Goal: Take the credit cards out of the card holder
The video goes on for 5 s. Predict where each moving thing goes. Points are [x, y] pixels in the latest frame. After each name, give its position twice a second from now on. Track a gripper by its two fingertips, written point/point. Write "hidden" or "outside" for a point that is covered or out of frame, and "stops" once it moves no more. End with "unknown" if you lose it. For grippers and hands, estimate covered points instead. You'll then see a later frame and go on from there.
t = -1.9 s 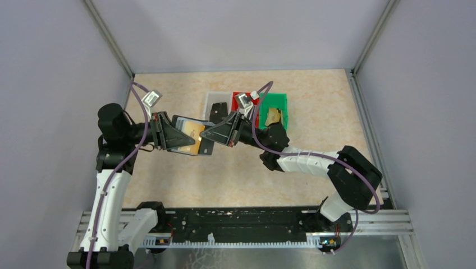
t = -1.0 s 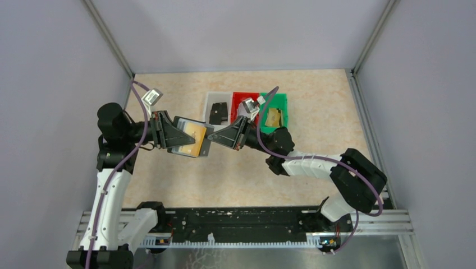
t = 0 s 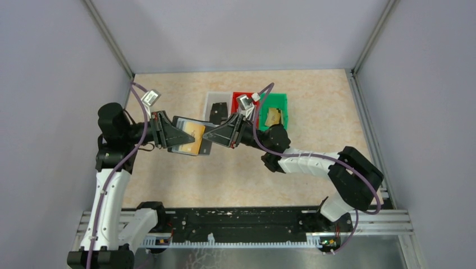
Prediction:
gold credit card: [192, 138] [191, 136] [193, 136] [196, 140] [199, 142] [202, 142] [221, 139] [260, 115] [274, 111] [274, 114] [274, 116]
robot's right gripper: [202, 136]/[201, 135] [198, 132]/[198, 132] [202, 136]/[202, 136] [204, 138]/[204, 138] [208, 139]/[208, 139] [206, 141]/[204, 141] [217, 141]/[217, 140] [260, 113]/[261, 113] [274, 105]/[275, 105] [271, 111]/[272, 111] [272, 110]/[283, 111]

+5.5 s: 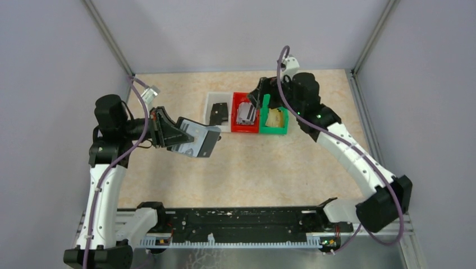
black card holder: [195, 137] [197, 144] [199, 150] [196, 141] [192, 128] [194, 125] [196, 127] [197, 130] [196, 134] [196, 135] [196, 131]
robot's left gripper: [194, 137]/[194, 137] [193, 144]/[193, 144] [193, 147]/[193, 148] [193, 137]/[193, 156] [194, 139]/[193, 151] [193, 145]/[193, 147] [193, 145]/[192, 148] [192, 149]/[192, 152] [190, 152]/[190, 156] [191, 142]/[193, 157] [194, 147]/[192, 159]
robot's right gripper: [246, 96]/[266, 91] [197, 140]/[200, 118] [195, 150]/[195, 146] [203, 139]/[203, 138] [198, 123]/[198, 122] [200, 123]/[200, 119] [198, 123]/[199, 113] [198, 122]/[198, 120] [198, 133]/[198, 131] [196, 138]/[197, 137] [208, 124]/[207, 122]

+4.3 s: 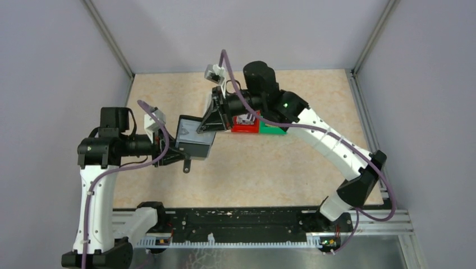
black card holder: [196, 137] [196, 132] [196, 131] [194, 135] [195, 137] [195, 139] [196, 142] [199, 132] [203, 122] [202, 126] [201, 127]
robot's left gripper: [189, 150]/[190, 156] [194, 145]/[194, 160] [192, 147]/[190, 159] [191, 150]/[188, 165] [192, 146]/[191, 149] [192, 150]/[192, 153] [192, 149]/[190, 156] [192, 136]/[192, 156] [191, 137]/[189, 157] [190, 129]/[187, 147] [188, 133]/[185, 151]
robot's right gripper: [196, 132]/[196, 130] [200, 129]/[200, 128] [212, 124]/[211, 122] [211, 120]/[210, 119] [209, 130]/[209, 129] [206, 141]/[203, 127] [202, 143]/[201, 142] [205, 131]/[205, 129] [208, 126]/[208, 124] stops

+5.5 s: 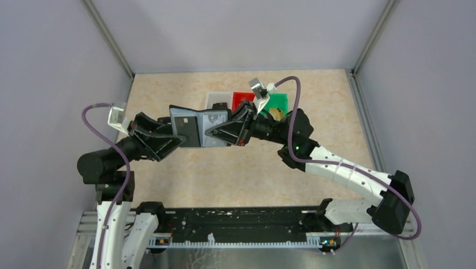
black card holder: [200, 126] [201, 128] [201, 129] [203, 136] [204, 142] [206, 144] [205, 144] [203, 142] stops
robot's left gripper: [186, 127]/[186, 135] [187, 132]/[187, 133] [189, 133]/[189, 135] [191, 144]/[191, 146] [191, 146]/[191, 149] [192, 139]/[190, 150] [192, 139]/[189, 148] [191, 143]/[191, 145] [192, 140]/[190, 145] [192, 141]/[191, 143] [194, 136]/[193, 137]
robot's right gripper: [205, 130]/[205, 129] [206, 128]/[206, 126] [227, 124]/[229, 113] [213, 134]/[218, 117] [206, 142]/[205, 135] [206, 142]/[206, 141] [205, 141]/[204, 140] [204, 138]/[204, 137] [204, 139]/[204, 138] [205, 140]/[204, 137] [224, 116]/[231, 106]

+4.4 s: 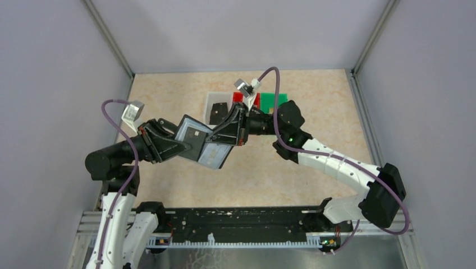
black card holder: [203, 142] [203, 139] [202, 136] [202, 134] [199, 133] [196, 132] [199, 136] [200, 138] [200, 136] stops
robot's left gripper: [192, 141]/[191, 144] [194, 138]/[193, 139] [195, 136]/[195, 136] [193, 135]/[194, 137] [193, 136]/[193, 138] [191, 131]/[191, 132] [193, 133]/[194, 134] stops
robot's right gripper: [205, 139]/[204, 138] [212, 128]/[216, 120] [212, 132]/[215, 126] [201, 153]/[203, 150] [199, 151]/[200, 148] [193, 144]/[194, 144] [197, 147]/[197, 147] [200, 149]/[200, 149] [200, 145]/[200, 145] stops

